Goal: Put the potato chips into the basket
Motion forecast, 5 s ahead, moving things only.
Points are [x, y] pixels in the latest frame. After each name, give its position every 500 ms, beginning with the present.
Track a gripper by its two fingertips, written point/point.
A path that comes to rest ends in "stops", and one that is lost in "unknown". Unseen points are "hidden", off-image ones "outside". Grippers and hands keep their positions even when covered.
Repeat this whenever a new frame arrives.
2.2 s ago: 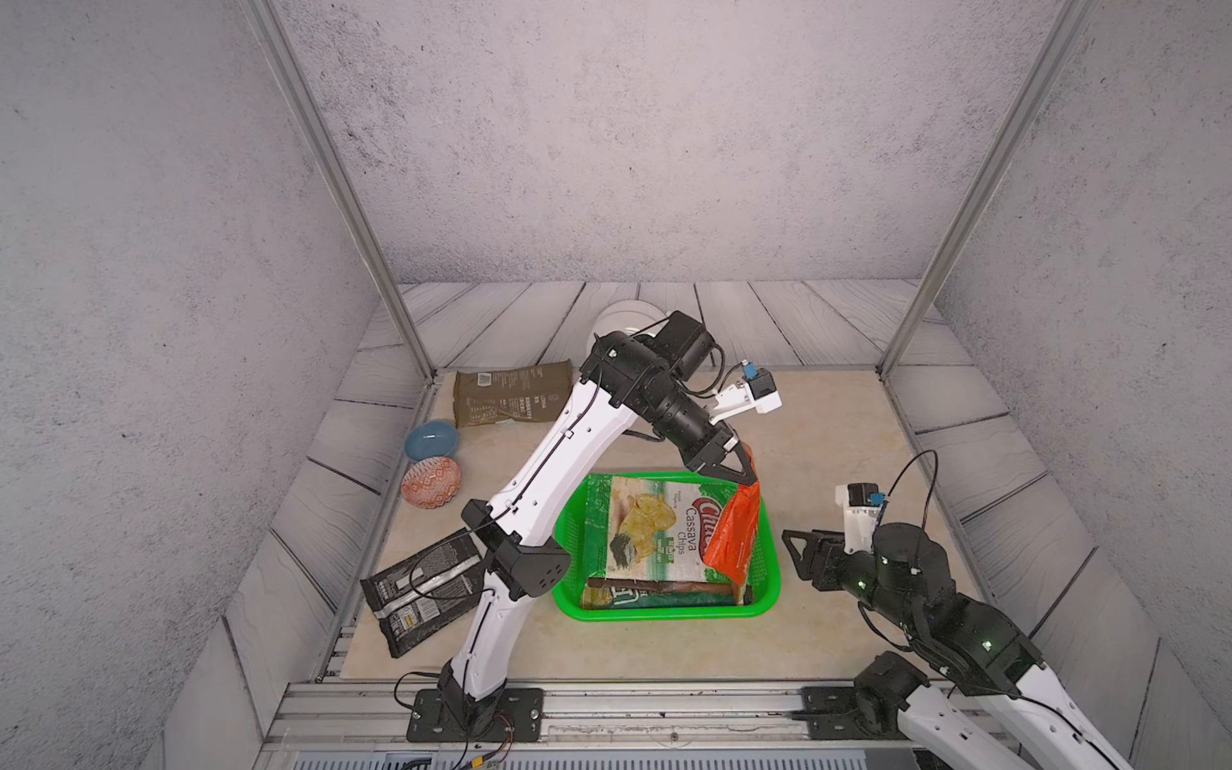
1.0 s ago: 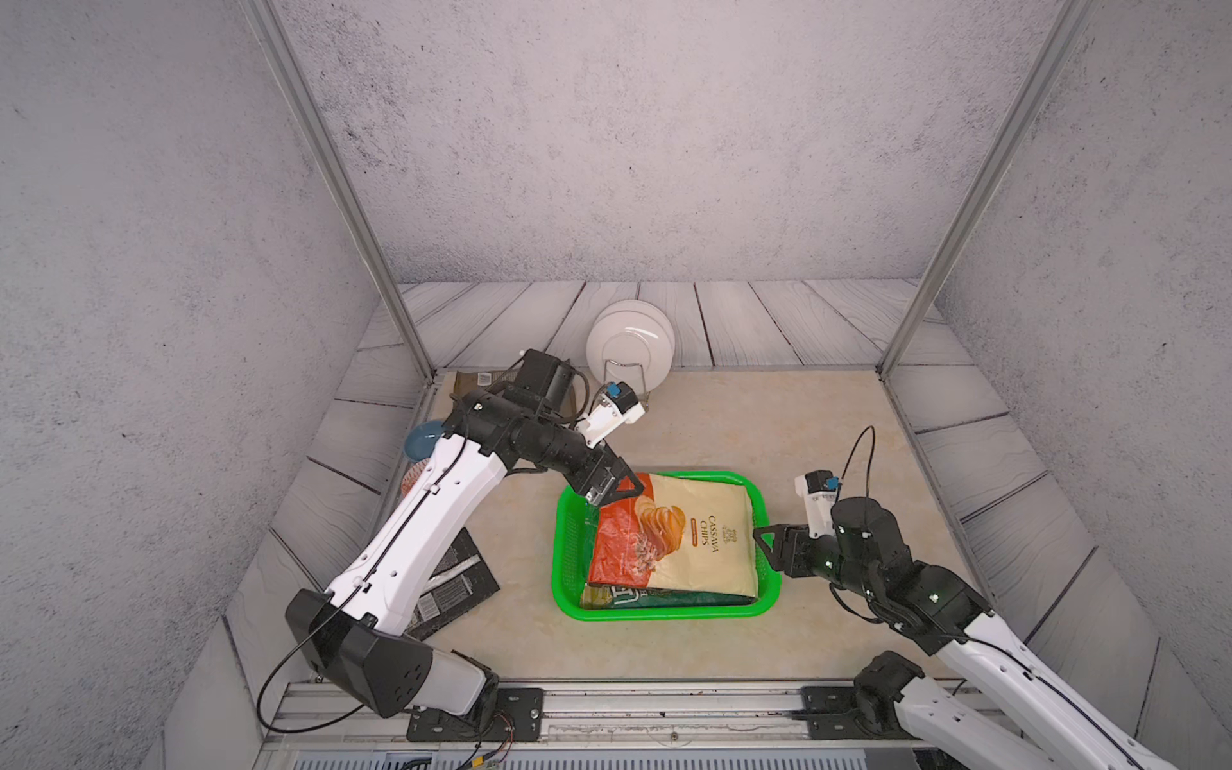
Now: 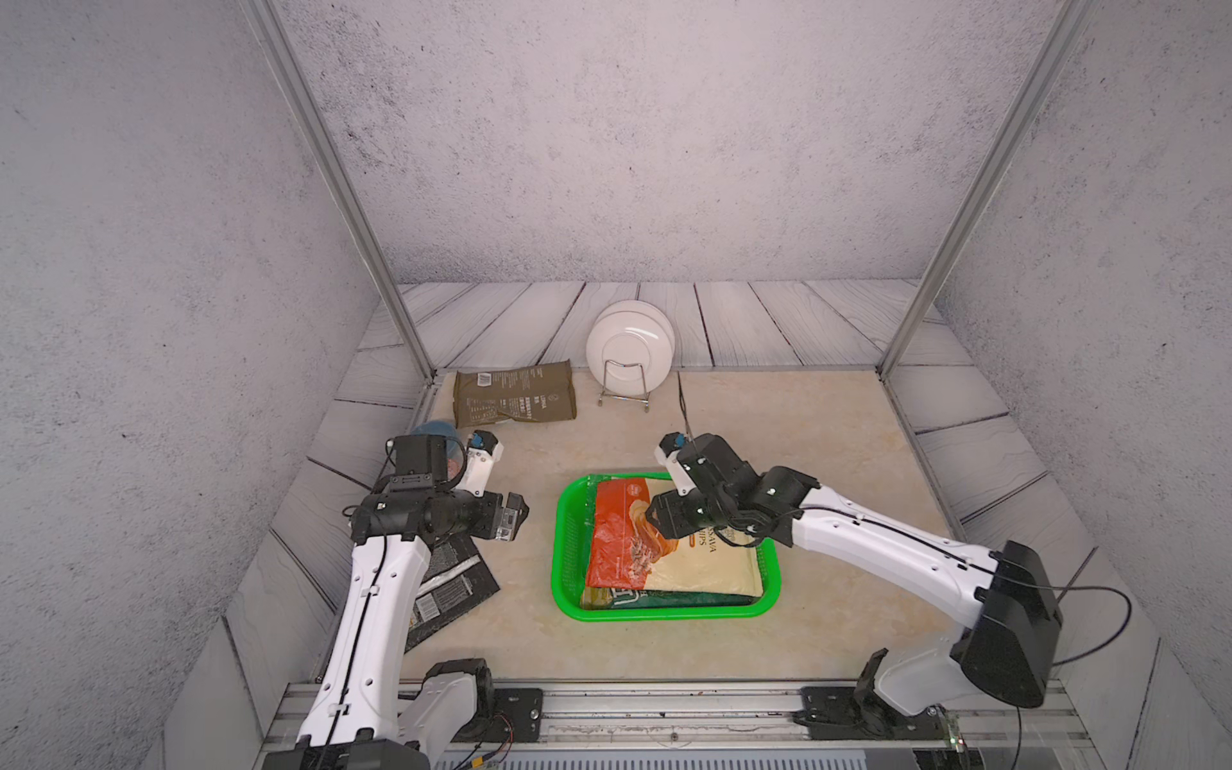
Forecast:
black Krax chips bag: [431, 591] [431, 591] [431, 591] [431, 591] [431, 591] [431, 591] [431, 590] [433, 585] [436, 577] [451, 553] [483, 506]
robot's left gripper: [477, 500]/[526, 511] [462, 513]/[513, 522] [457, 511]/[509, 521] [418, 542]/[472, 551] [411, 583]/[462, 599] [409, 599]/[456, 623] [415, 605]/[451, 628] [426, 610]/[442, 622] [438, 591]/[440, 592] [440, 562]/[441, 563] [472, 527]/[473, 527]
robot's right gripper: [647, 516]/[671, 508] [612, 538]/[636, 524] [610, 546]/[636, 530] [623, 524]/[653, 506] [637, 535]/[668, 516] [637, 535]/[668, 517] [630, 533]/[661, 516] [629, 536]/[659, 519] [620, 541]/[648, 524] [611, 548]/[637, 530] [590, 554]/[611, 533]

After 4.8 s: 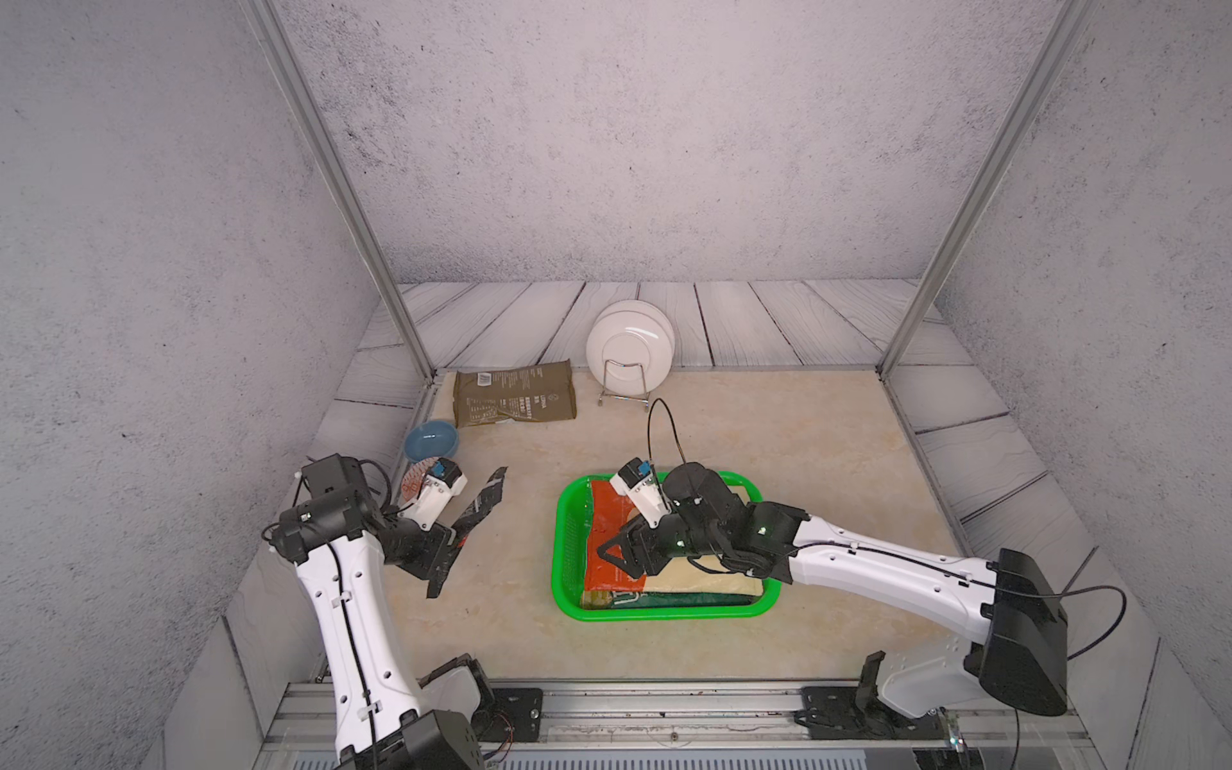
black Krax chips bag: [464, 531] [504, 477] [566, 468] [591, 487] [597, 497] [601, 495] [607, 493] [620, 511] [620, 544] stops
robot's left gripper: [452, 543]/[453, 543] [486, 494]/[487, 495] [542, 487]/[543, 488] [566, 508]/[566, 508] [571, 517]/[571, 517] [572, 514]/[572, 515] [544, 499]/[562, 508] [466, 499]/[518, 507] [454, 505]/[508, 510] stops
robot's right gripper: [598, 554]/[620, 534] [588, 550]/[607, 531] [614, 500]/[626, 489] [624, 487]/[629, 473] [621, 473]/[619, 460] [618, 459]/[611, 455] [622, 462]/[622, 462] [634, 482]/[635, 482] [637, 518]/[638, 518] [651, 501]/[676, 504] [633, 522]/[658, 515]

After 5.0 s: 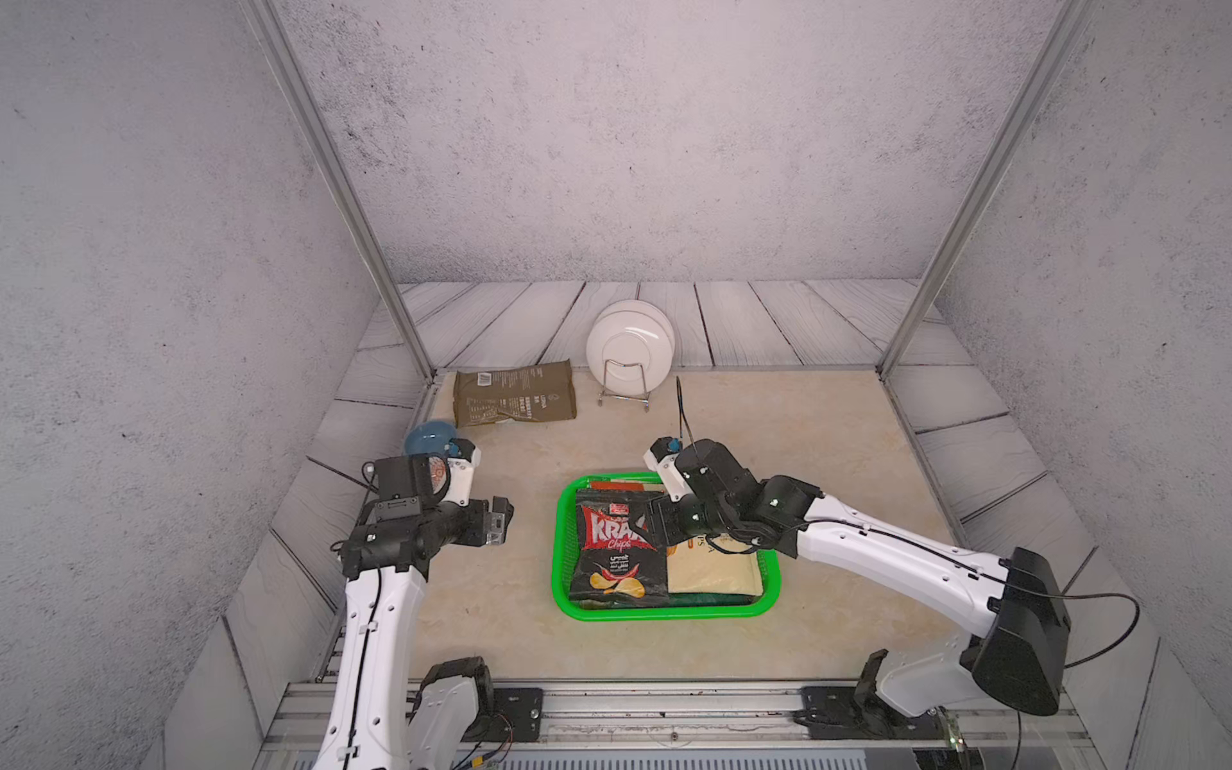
light blue and brown cassava chips bag: [514, 395] [514, 395] [514, 395] [514, 395] [514, 395] [514, 394] [514, 393] [511, 392] [508, 389] [522, 406] [550, 436]
robot's left gripper: [459, 505]/[511, 510] [478, 457]/[522, 476] [502, 415]/[528, 450] [511, 405]/[529, 436] [516, 404]/[528, 433] [518, 405]/[524, 422] [521, 414]/[521, 415] [513, 399]/[514, 400] [503, 385]/[504, 386] [507, 399]/[508, 400] [522, 464]/[523, 465]
robot's right gripper: [631, 523]/[655, 515] [644, 525]/[668, 514] [667, 523]/[692, 511] [675, 523]/[701, 511] [675, 523]/[701, 511] [676, 522]/[702, 510] [680, 525]/[706, 513] [677, 529]/[702, 516] [673, 530]/[698, 516] [662, 524]/[684, 502] [668, 513]/[687, 475]

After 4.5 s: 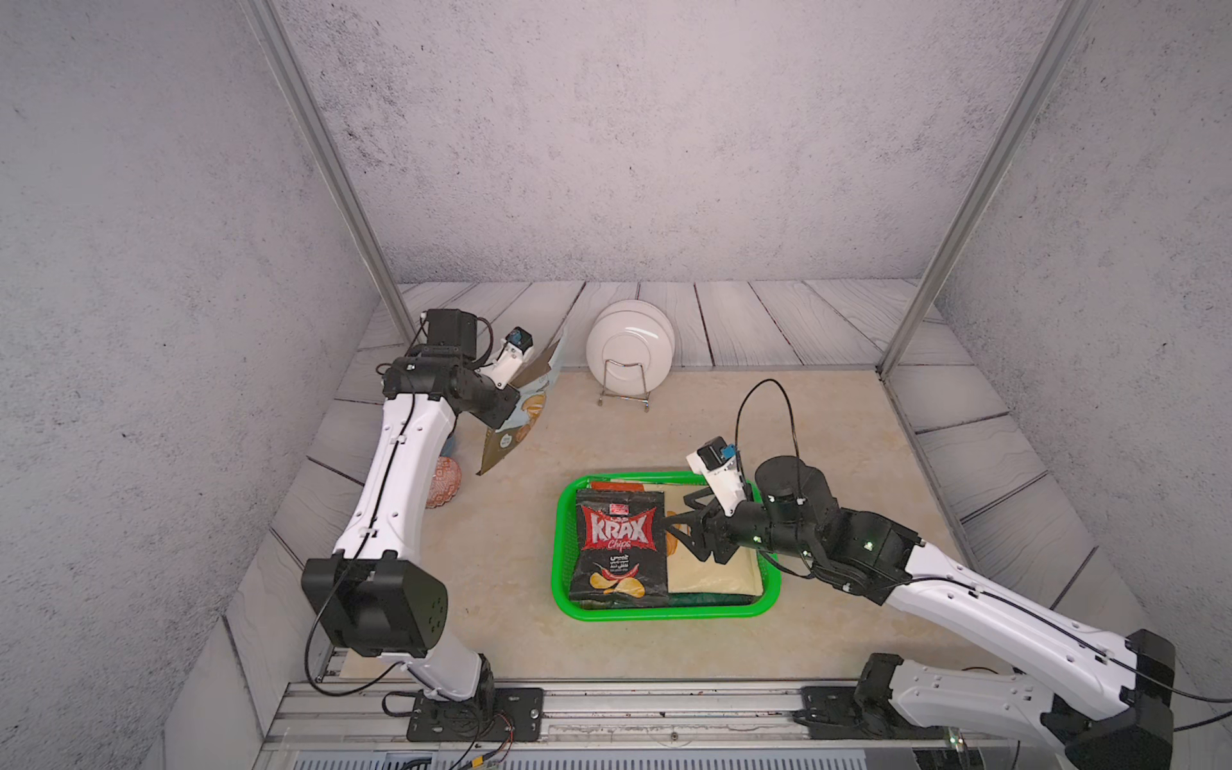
light blue and brown cassava chips bag: [522, 406] [550, 436] [578, 466] [592, 485] [595, 493] [606, 483] [612, 478] [617, 474] [597, 475] [597, 506] [622, 525]
robot's left gripper: [507, 399]/[508, 400] [522, 464]/[523, 465] [530, 472]/[530, 473] [544, 489]/[545, 491] [549, 495]/[549, 496] [536, 467]/[560, 511] [466, 452]/[513, 461] [464, 497]/[513, 501] [461, 506]/[510, 505] stops
robot's right gripper: [662, 524]/[684, 502] [668, 513]/[687, 475] [669, 499]/[685, 447] [648, 466]/[661, 410] [617, 466]/[621, 427] [625, 451]/[626, 449] [630, 451]/[631, 450] [611, 451]/[612, 451] [589, 439]/[590, 440] [589, 470]/[590, 471] [649, 481]/[650, 482]

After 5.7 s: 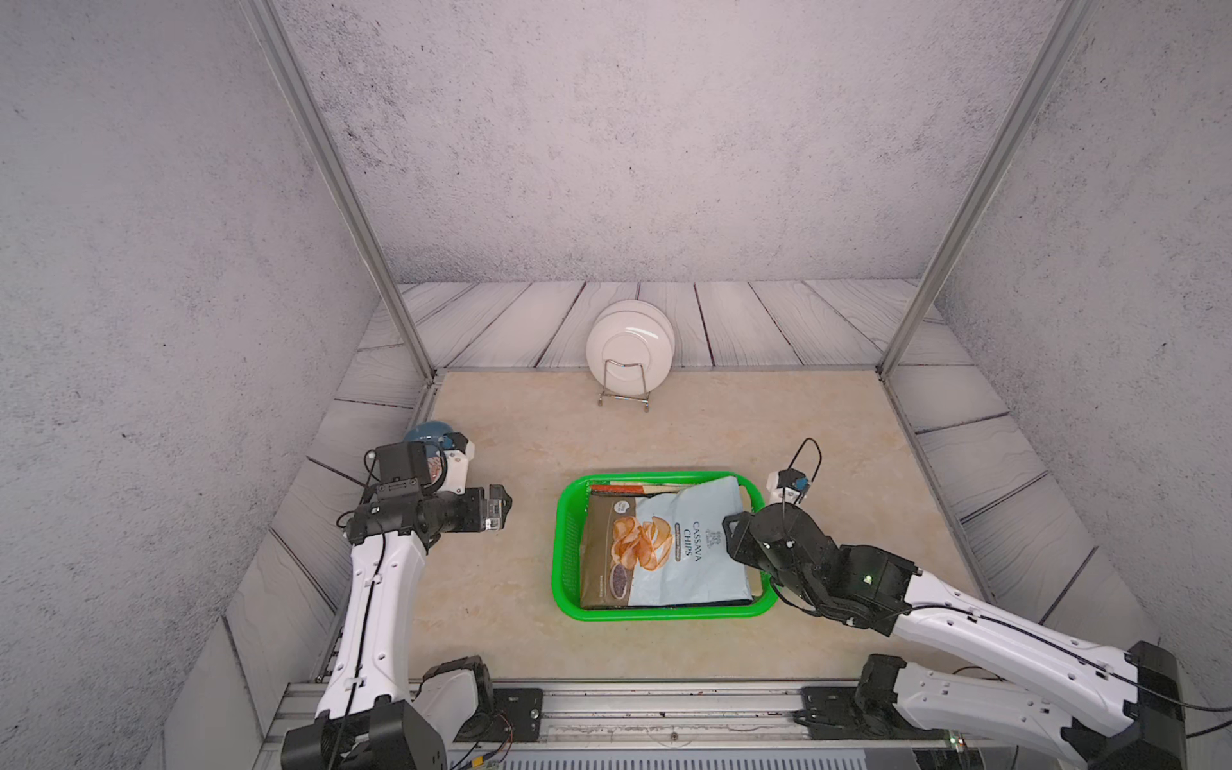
robot's left gripper: [459, 503]/[509, 502] [495, 502]/[528, 508] [560, 517]/[584, 541] [578, 534]/[600, 563] [567, 525]/[594, 557] [539, 503]/[578, 533] [483, 493]/[531, 504] [476, 483]/[524, 487] [474, 473]/[522, 473] stops
robot's right gripper: [725, 520]/[742, 527] [744, 526]/[773, 531] [696, 543]/[720, 543] [689, 539]/[714, 539] [682, 535]/[707, 532] [695, 519]/[728, 508] [742, 505]/[792, 494] [752, 513]/[803, 501] [749, 521]/[798, 503] [746, 502]/[795, 483] [783, 480]/[832, 472]

